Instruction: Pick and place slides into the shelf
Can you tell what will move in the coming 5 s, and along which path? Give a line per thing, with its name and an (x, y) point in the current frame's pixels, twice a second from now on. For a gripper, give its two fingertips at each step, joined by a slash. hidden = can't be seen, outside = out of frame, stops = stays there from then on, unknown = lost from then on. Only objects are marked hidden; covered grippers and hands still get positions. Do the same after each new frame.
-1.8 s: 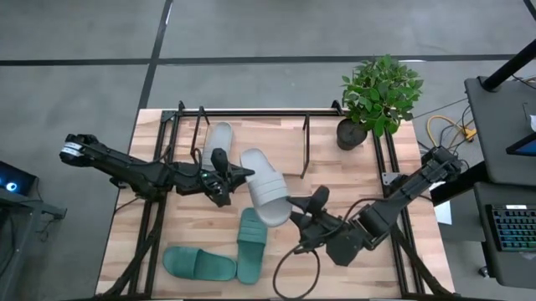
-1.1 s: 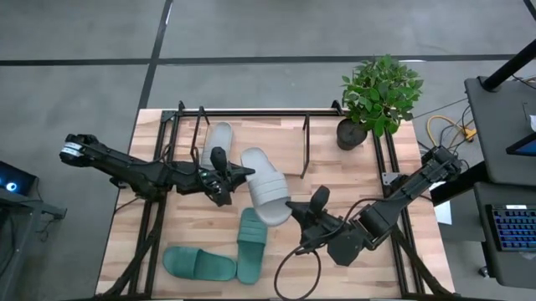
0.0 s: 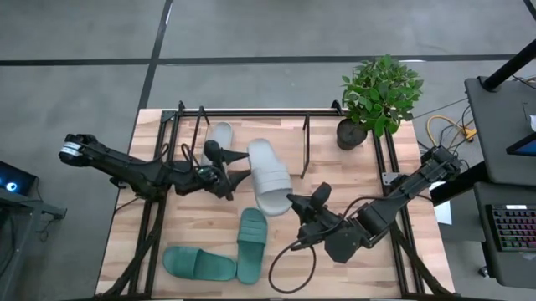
light gray slide sandal: (271, 177) (272, 159) (271, 155) (272, 151) (274, 142) (274, 142) (273, 144) (271, 146) (270, 144) (264, 144) (259, 150)
robot's left gripper: (248, 155)/(252, 170) (243, 171)/(246, 185) (254, 172)/(257, 184) (263, 171)/(265, 181) (264, 170)/(267, 180) (266, 165)/(267, 174) (267, 162)/(268, 172) (268, 159)/(269, 168) (268, 163)/(269, 164) (263, 161)/(263, 162) (259, 171)/(259, 172)
robot's right gripper: (287, 196)/(288, 195) (287, 179)/(287, 178) (284, 175)/(284, 174) (284, 168)/(284, 167) (285, 161)/(285, 161) (285, 161)/(285, 160) (285, 163)/(285, 163) (283, 165)/(283, 164) (283, 165)/(283, 164) (298, 153)/(300, 149) (311, 169)/(313, 164)

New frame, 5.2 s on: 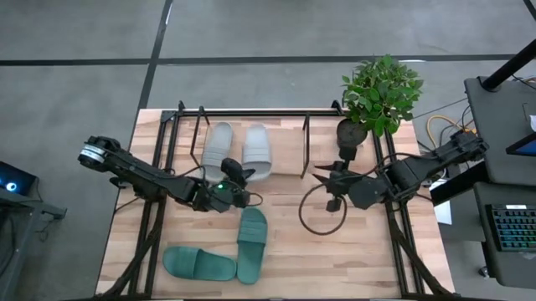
light gray slide sandal: (256, 153) (250, 151) (248, 152) (246, 152) (245, 153) (244, 154) stops
robot's left gripper: (254, 171)/(254, 172) (249, 167)/(249, 168) (248, 167)/(248, 168) (245, 169)/(244, 169) (246, 171)/(245, 174) (242, 172)/(242, 177) (238, 173)/(238, 180) (234, 172)/(233, 186) (233, 172)/(232, 186) (233, 186)/(232, 201) (248, 188)/(247, 197)

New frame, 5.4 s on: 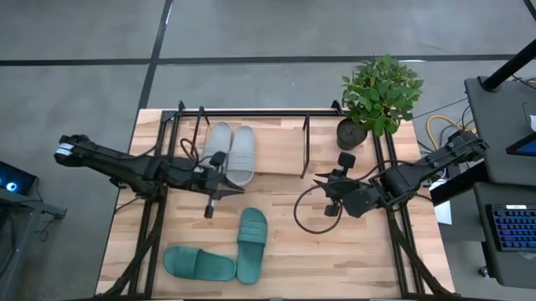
green slide sandal: (251, 245) (251, 245) (251, 245) (251, 245) (251, 245) (251, 245) (251, 245) (251, 245) (251, 243) (251, 241) (277, 236)
robot's left gripper: (244, 191)/(244, 191) (227, 183)/(227, 183) (214, 169)/(214, 170) (210, 166)/(211, 167) (211, 167)/(212, 168) (212, 167)/(212, 168) (214, 169)/(214, 170) (218, 171)/(218, 171) (218, 171)/(218, 172) (219, 172)/(219, 172) (223, 181)/(223, 181)
robot's right gripper: (314, 178)/(315, 175) (309, 205)/(309, 201) (278, 229)/(276, 220) (264, 241)/(261, 230) (262, 242)/(259, 231) (253, 242)/(250, 231) (253, 248)/(251, 237) (256, 246)/(254, 236) (255, 233)/(254, 225) (255, 228)/(255, 227) (276, 208)/(276, 208)

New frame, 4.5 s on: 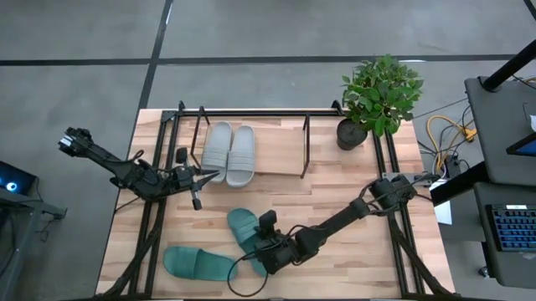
green slide sandal: (251, 241) (277, 236) (303, 231) (312, 239) (320, 247) (324, 252) (321, 254) (319, 255) (319, 254) (319, 254) (320, 237)
robot's left gripper: (219, 172)/(219, 172) (223, 181)/(223, 181) (237, 193)/(238, 202) (258, 202)/(260, 214) (273, 213)/(275, 225) (274, 222)/(274, 235) (276, 228)/(273, 242) (287, 230)/(283, 243) (287, 233)/(284, 244) (285, 240)/(285, 241) (287, 229)/(286, 230)
robot's right gripper: (255, 228)/(255, 227) (276, 208)/(276, 208) (308, 213)/(308, 213) (323, 217)/(323, 217) (322, 227)/(322, 227) (323, 231)/(323, 231) (318, 232)/(318, 232) (315, 232)/(315, 232) (315, 233)/(315, 233) (315, 233)/(315, 233) (327, 210)/(326, 201)

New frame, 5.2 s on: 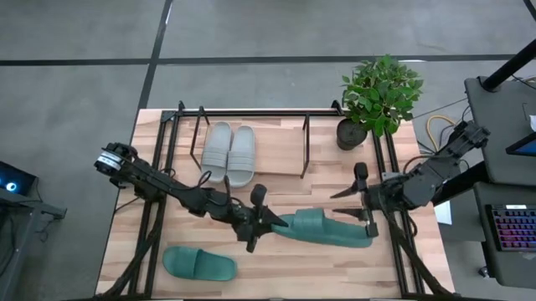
green slide sandal: (320, 229) (308, 193) (284, 158) (266, 134) (274, 130) (281, 139) (281, 175) (281, 205) (279, 214) (276, 230) (277, 227)
robot's left gripper: (286, 228)/(286, 229) (279, 194)/(280, 195) (263, 173)/(264, 174) (263, 157)/(264, 158) (273, 153)/(273, 154) (274, 158)/(275, 158) (269, 192)/(270, 193) (249, 207)/(249, 208) (244, 224)/(243, 225) stops
robot's right gripper: (332, 208)/(331, 197) (336, 210)/(334, 200) (340, 214)/(339, 204) (339, 208)/(339, 199) (339, 208)/(339, 199) (339, 209)/(339, 199) (347, 221)/(346, 211) (351, 234)/(350, 224) (358, 256)/(354, 246) (335, 250)/(337, 232) (326, 252)/(329, 233)

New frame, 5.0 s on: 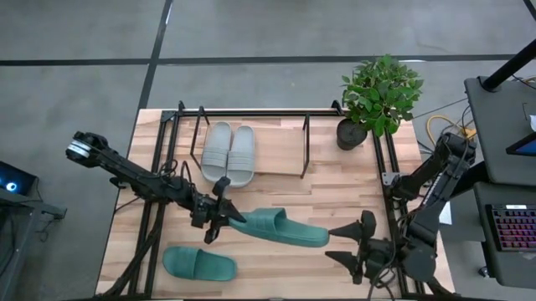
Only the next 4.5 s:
green slide sandal: (277, 227) (285, 232) (287, 227) (292, 217) (298, 204) (302, 197) (292, 182) (279, 170) (280, 150) (280, 156)
robot's left gripper: (245, 224)/(244, 225) (252, 227)/(252, 228) (254, 223)/(253, 225) (258, 208)/(257, 214) (255, 184)/(258, 201) (250, 174)/(256, 189) (236, 153)/(247, 167) (214, 150)/(227, 162) (213, 157)/(226, 169) (213, 157)/(226, 169)
robot's right gripper: (326, 252)/(329, 233) (316, 245)/(317, 226) (316, 236)/(316, 233) (317, 223)/(318, 221) (322, 214)/(323, 212) (324, 216)/(325, 213) (312, 202)/(313, 200) (292, 195)/(294, 193) (287, 175)/(288, 173) (286, 176)/(288, 174)

